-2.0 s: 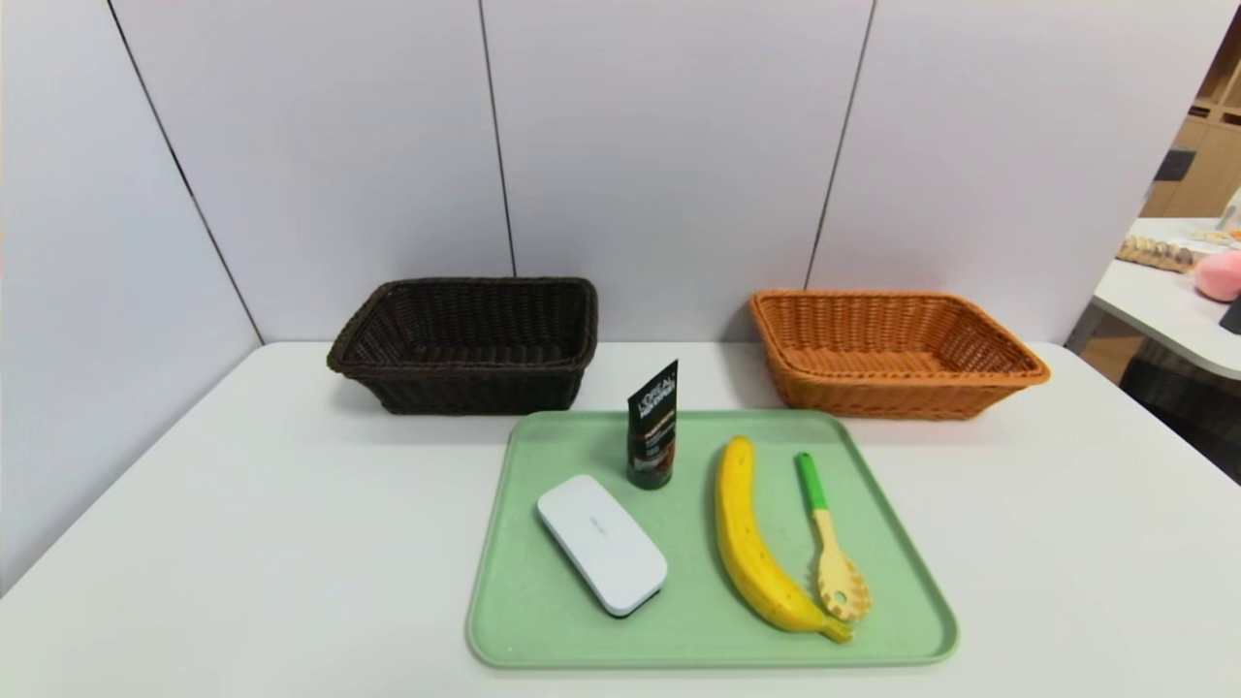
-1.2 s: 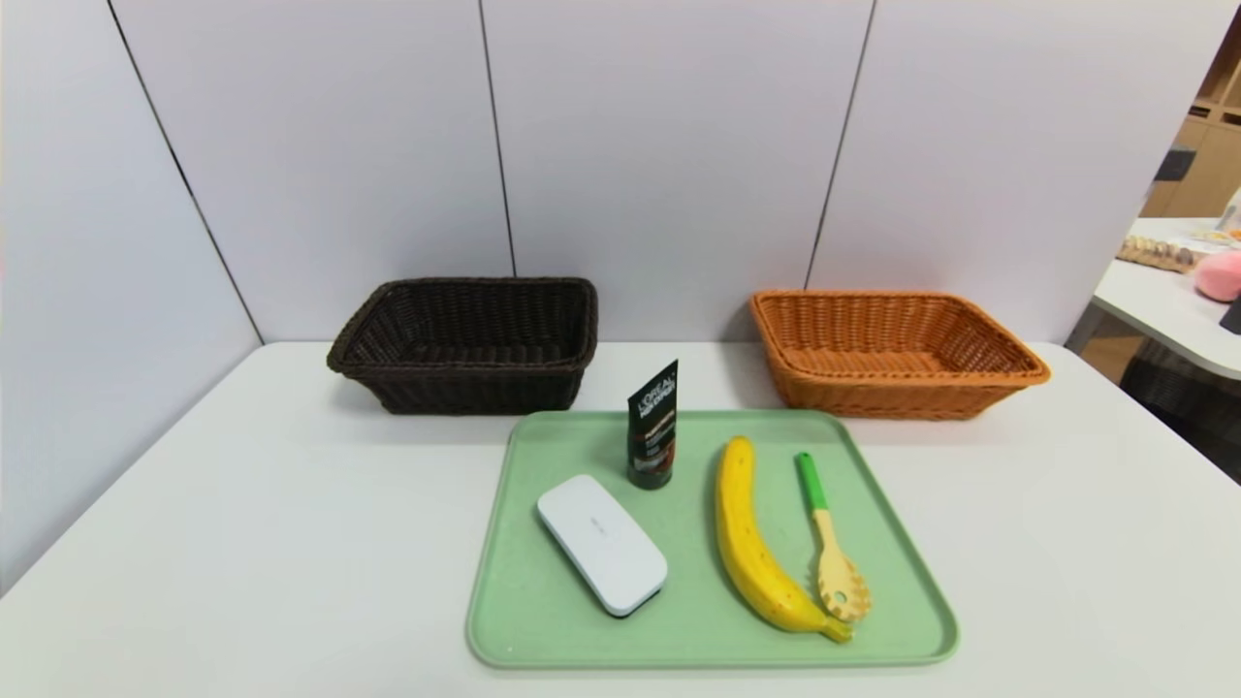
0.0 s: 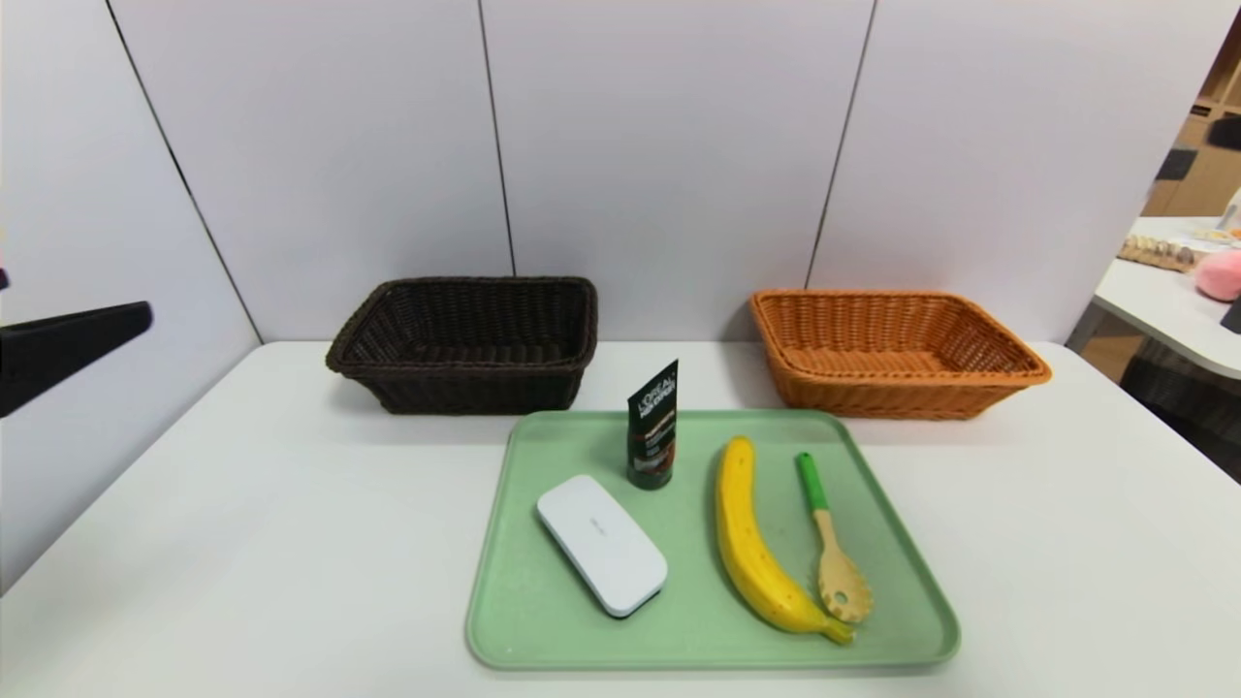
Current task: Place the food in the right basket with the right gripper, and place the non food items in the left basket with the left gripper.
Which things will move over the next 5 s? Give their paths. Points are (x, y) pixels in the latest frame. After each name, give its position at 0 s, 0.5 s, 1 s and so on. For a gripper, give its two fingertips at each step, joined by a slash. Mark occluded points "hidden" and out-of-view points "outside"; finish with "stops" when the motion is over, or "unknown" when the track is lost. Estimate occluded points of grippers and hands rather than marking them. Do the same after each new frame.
yellow banana: (758, 551) (758, 551) (758, 551) (758, 551) (758, 551) (758, 551) (758, 551) (758, 551) (767, 541) (783, 501) (821, 426)
green-handled pasta spoon: (830, 545) (830, 545) (830, 545) (830, 545) (830, 545) (830, 545) (830, 545) (830, 545) (838, 502) stops
robot's left gripper: outside/(130, 310) (224, 320)/(342, 351) (332, 353)/(435, 383) (364, 345)/(464, 375) (363, 345)/(464, 375) (361, 343)/(462, 372) (360, 341)/(462, 370) (361, 341)/(463, 369) (354, 337)/(458, 362) (356, 343)/(459, 369) (359, 362)/(460, 390)
robot's right gripper: (1225, 142)/outside (865, 306)/(978, 310) (753, 423)/(860, 417) (710, 497)/(819, 491) (695, 523)/(801, 511) (687, 537)/(789, 521) (690, 545)/(792, 530) (717, 543)/(768, 536) (734, 547)/(758, 544) (735, 511)/(761, 508) (781, 396)/(809, 396)

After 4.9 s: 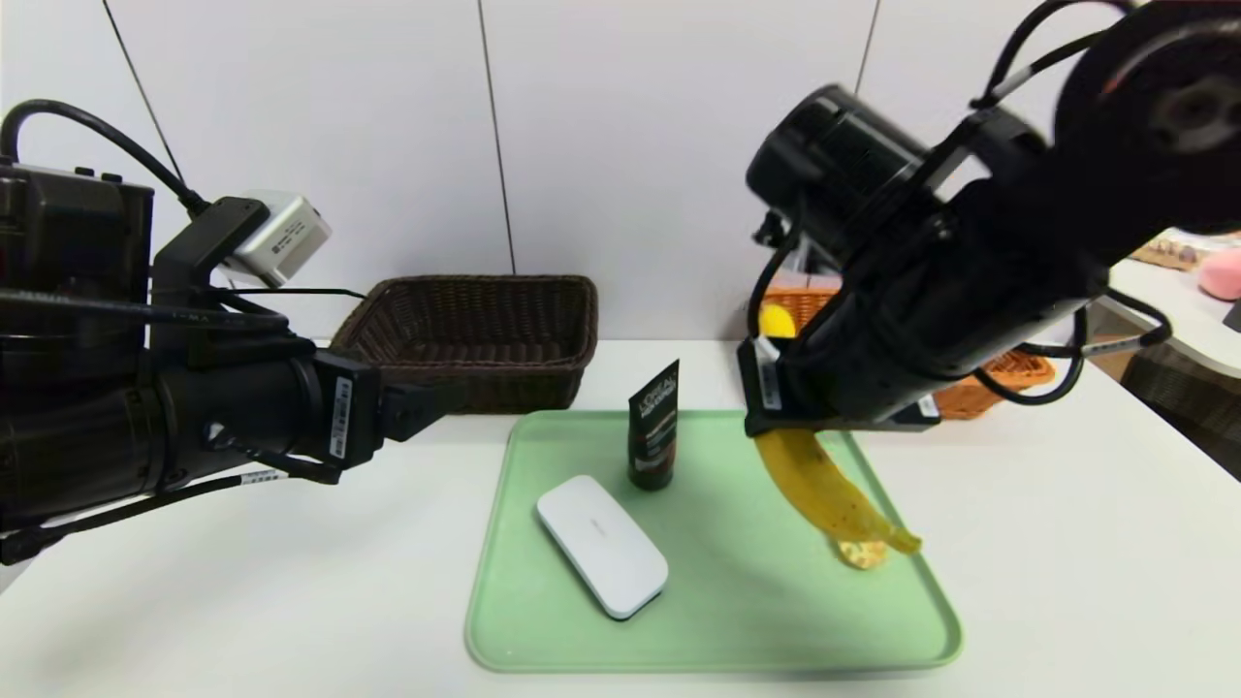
yellow banana: (812, 444) (844, 375) (875, 307) (898, 256) (888, 276) (879, 295) (875, 309) (878, 328) (883, 346) stops
robot's right gripper: (758, 443)/(786, 442) (885, 251)/(911, 258) (917, 190)/(930, 210) (914, 225)/(920, 245) (914, 243)/(917, 262) (894, 272)/(898, 290) (892, 287)/(895, 305) (887, 295)/(891, 317) (886, 282)/(895, 337) (879, 201)/(904, 281) (882, 169)/(956, 242)

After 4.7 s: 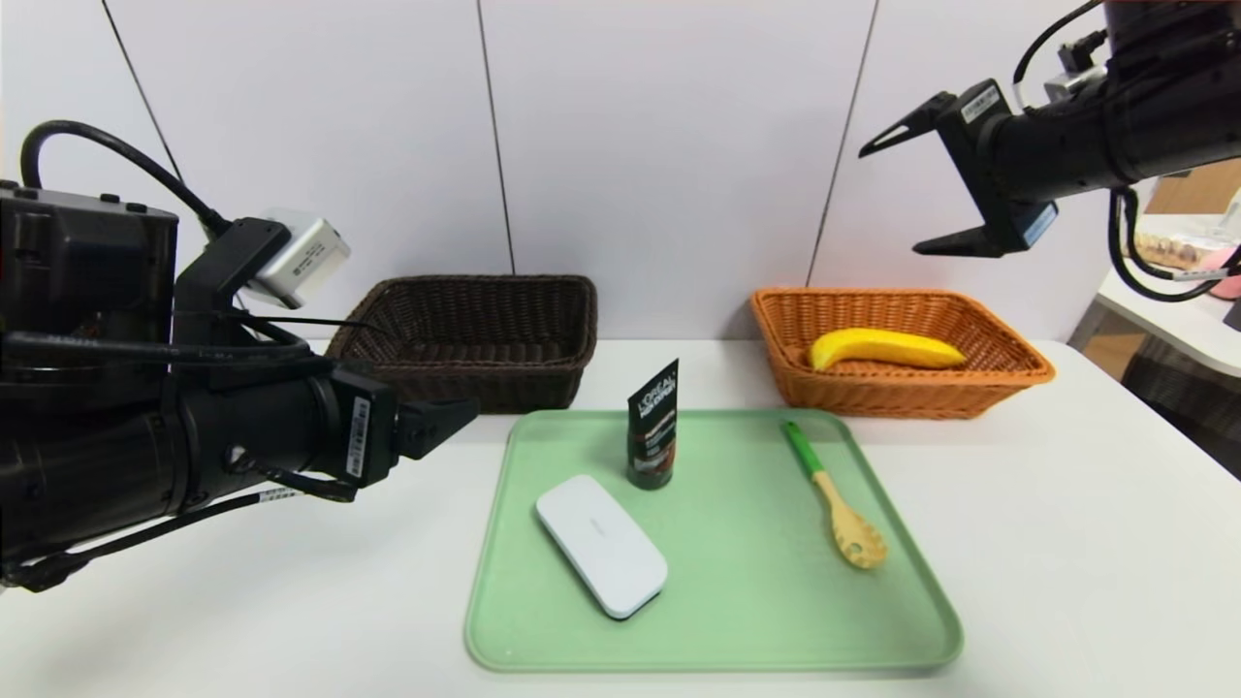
robot's left gripper: (370, 370)/(472, 401) (359, 366)/(463, 398) (349, 371)/(454, 403) (339, 376)/(445, 409) stops
robot's right gripper: (871, 161)/(918, 247) (894, 204)/(985, 254) (920, 391)/(1023, 389) (853, 477)/(968, 464) (797, 491)/(903, 479) (786, 492)/(887, 483) (789, 492)/(885, 488) (784, 493)/(876, 489) (779, 485)/(871, 483) stops

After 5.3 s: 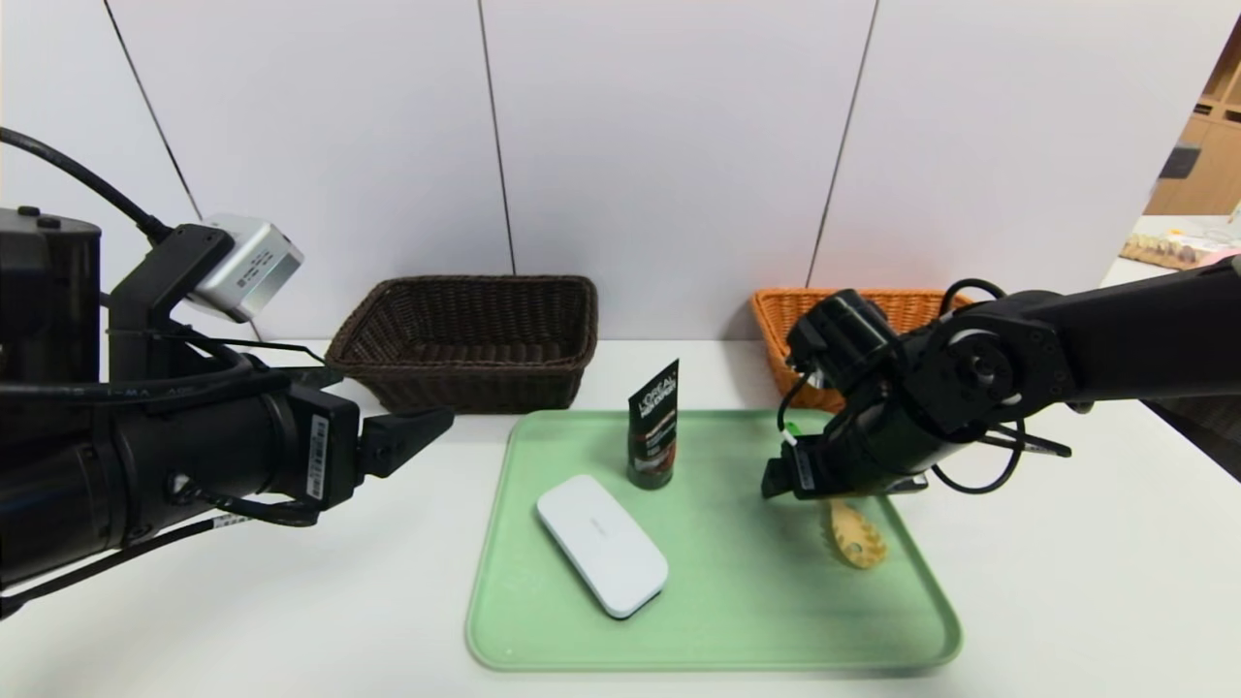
green-handled pasta spoon: (838, 502) (838, 502) (836, 501) (826, 492) (809, 446) (750, 262) (662, 102) (582, 148) (556, 226) (551, 278) (524, 359)
robot's left gripper: (342, 379)/(447, 412) (342, 379)/(448, 412) (341, 376)/(447, 409) (337, 363)/(444, 394) (336, 374)/(443, 406) (336, 384)/(442, 418) (328, 389)/(435, 423) (326, 394)/(433, 426) (293, 388)/(405, 415) (275, 397)/(388, 424) (274, 396)/(388, 424)
robot's right gripper: (775, 495)/(864, 486) (779, 496)/(861, 488) (811, 492)/(829, 491) (819, 492)/(823, 492) (797, 452)/(801, 452) (762, 256)/(767, 257) (645, 100)/(649, 102) (575, 152)/(578, 153) (550, 233)/(553, 233) (541, 265)/(560, 264) (526, 264)/(582, 260)

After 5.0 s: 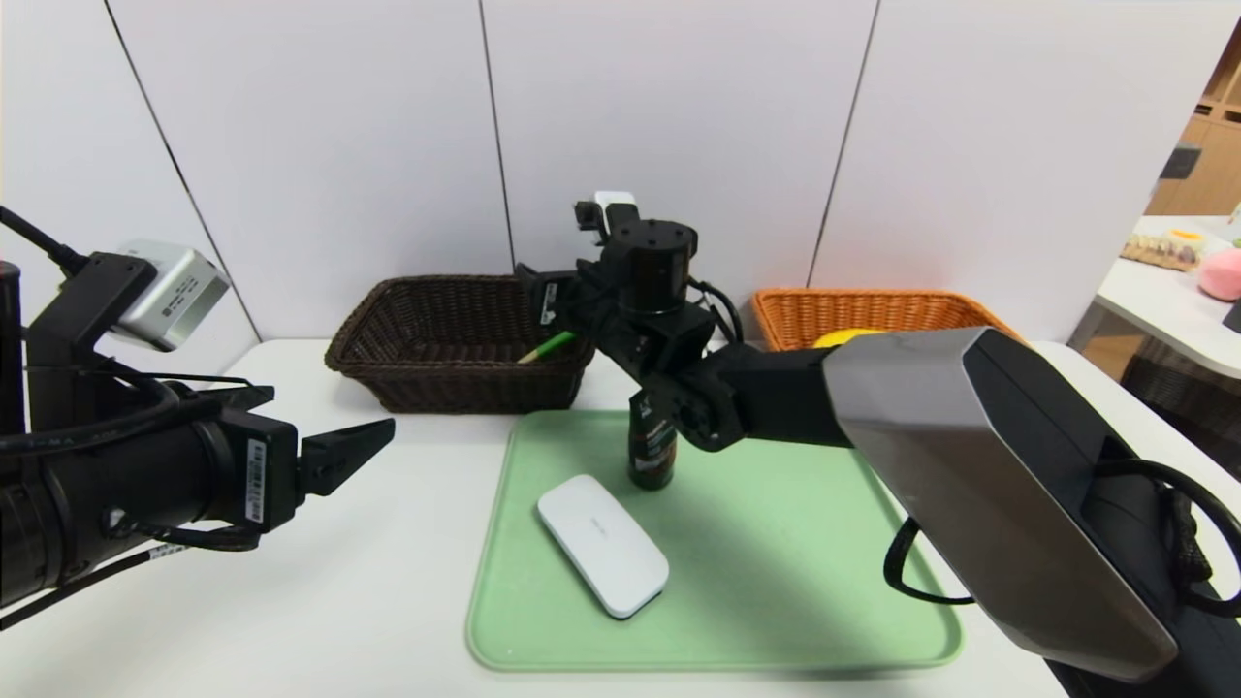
robot's left gripper: (274, 396)/(388, 424) (317, 371)/(427, 404) (477, 403)/(566, 466) (581, 391)/(671, 445) (611, 412)/(695, 463) (630, 407)/(712, 454) (653, 404)/(732, 445) (652, 403)/(729, 441) (651, 399)/(719, 431) (678, 408)/(691, 414) (679, 402)/(692, 408)
robot's right gripper: (526, 264)/(582, 260) (558, 116)/(645, 129) outside/(866, 17) (904, 90)/(1020, 100) (983, 253)/(1104, 243) (991, 303)/(1112, 291) (1021, 338)/(1146, 325) (1032, 344)/(1159, 332) (1042, 358)/(1169, 345) (1054, 371)/(1180, 357) (1067, 389)/(1195, 375)

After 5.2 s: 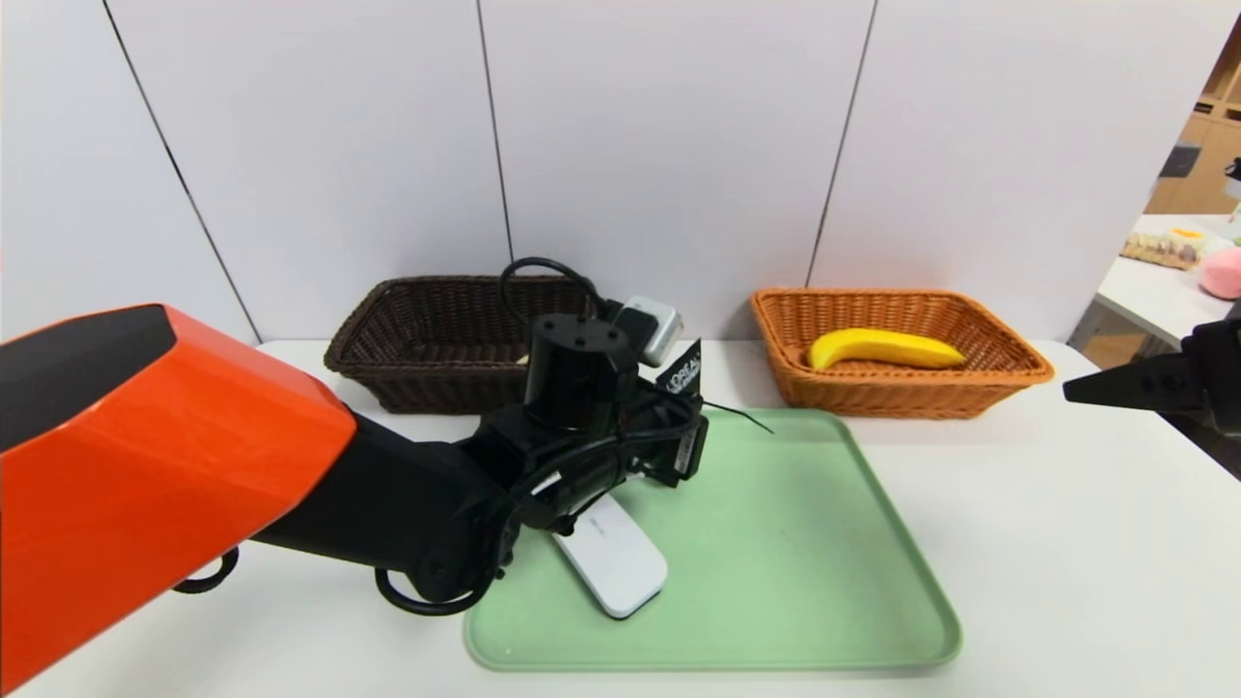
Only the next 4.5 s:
green-handled pasta spoon: (531, 355) hidden (531, 355) (531, 355) (517, 356) (496, 359) (494, 359) (494, 359) hidden hidden
black cosmetic tube: (675, 409) (689, 284) (541, 220) (462, 235) (457, 283) (456, 319) (465, 337) (465, 337) hidden hidden
robot's left gripper: (686, 393)/(699, 399) (701, 272)/(717, 276) (531, 154)/(546, 155) (463, 231)/(476, 231) (468, 277)/(480, 278) (452, 296)/(499, 298) (439, 252)/(505, 255) (490, 222)/(576, 234) (489, 316)/(599, 309) (509, 441)/(626, 419)
robot's right gripper: (1075, 394)/(1204, 380) (1083, 408)/(1212, 394) (1087, 413)/(1217, 401) (1089, 410)/(1218, 400) (1086, 411)/(1215, 403) (1080, 414)/(1208, 405) (1081, 414)/(1209, 406) (1085, 420)/(1213, 411) (1100, 433)/(1230, 424) (1106, 437)/(1234, 431)

